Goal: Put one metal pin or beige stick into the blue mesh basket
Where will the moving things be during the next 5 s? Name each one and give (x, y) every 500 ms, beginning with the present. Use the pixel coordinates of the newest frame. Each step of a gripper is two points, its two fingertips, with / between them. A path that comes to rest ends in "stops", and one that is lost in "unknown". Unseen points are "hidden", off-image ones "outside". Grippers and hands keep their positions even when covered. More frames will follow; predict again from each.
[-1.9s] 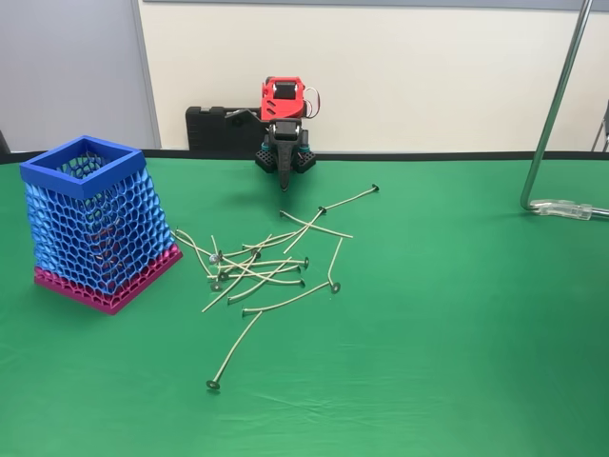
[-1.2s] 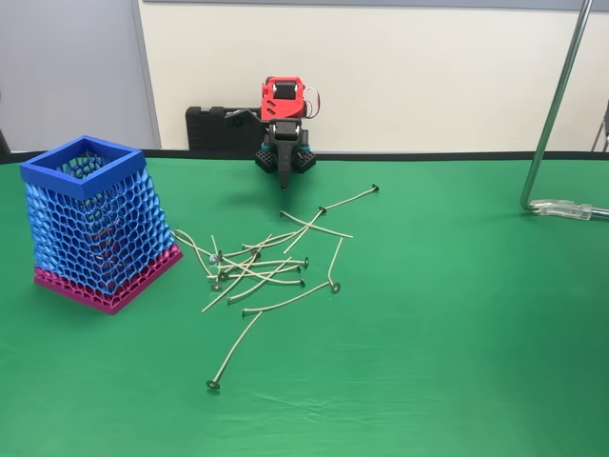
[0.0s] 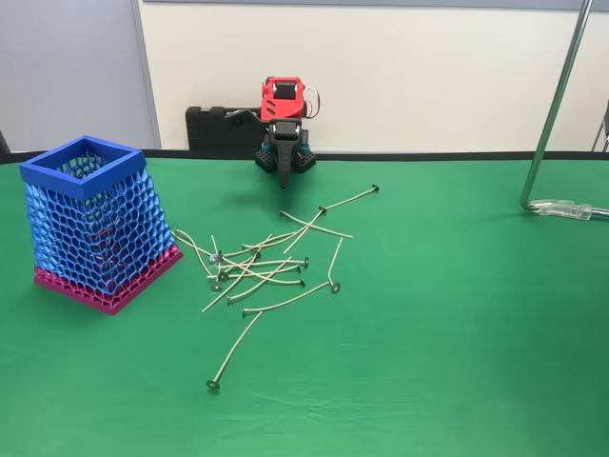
gripper: (283, 191)/(283, 191) (285, 191)/(285, 191) (287, 191)/(287, 191) (288, 189)/(288, 189) (290, 173)/(290, 173) (286, 178)/(286, 178) (279, 185)/(281, 186) (280, 194)/(291, 197) (282, 201)/(294, 205) (275, 205)/(286, 209) (274, 209)/(285, 213)

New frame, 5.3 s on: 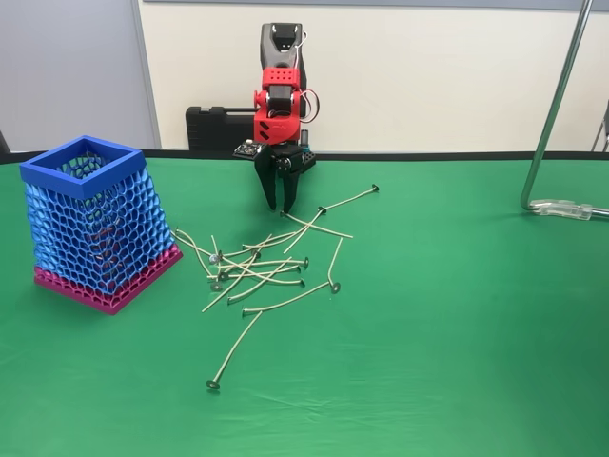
beige stick with round metal base: (316, 227) (306, 227) (302, 216) (267, 165) (185, 99) (104, 52) (80, 82) (81, 104) hidden hidden hidden
gripper: (274, 211)/(285, 214) (273, 212)/(280, 214) (273, 211)/(273, 211) (262, 181)/(262, 181) (190, 105)/(190, 105) (90, 76)/(90, 76) (87, 119)/(87, 119) (86, 135)/(86, 135) (78, 123)/(76, 113) (97, 113)/(97, 113) (222, 138)/(222, 138)

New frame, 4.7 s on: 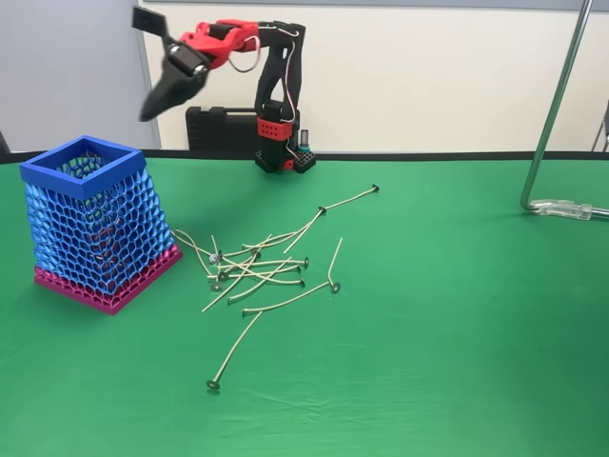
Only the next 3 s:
gripper: (139, 116)/(139, 116) (255, 149)/(255, 149) (276, 185)/(276, 185) (279, 189)/(279, 189) stops

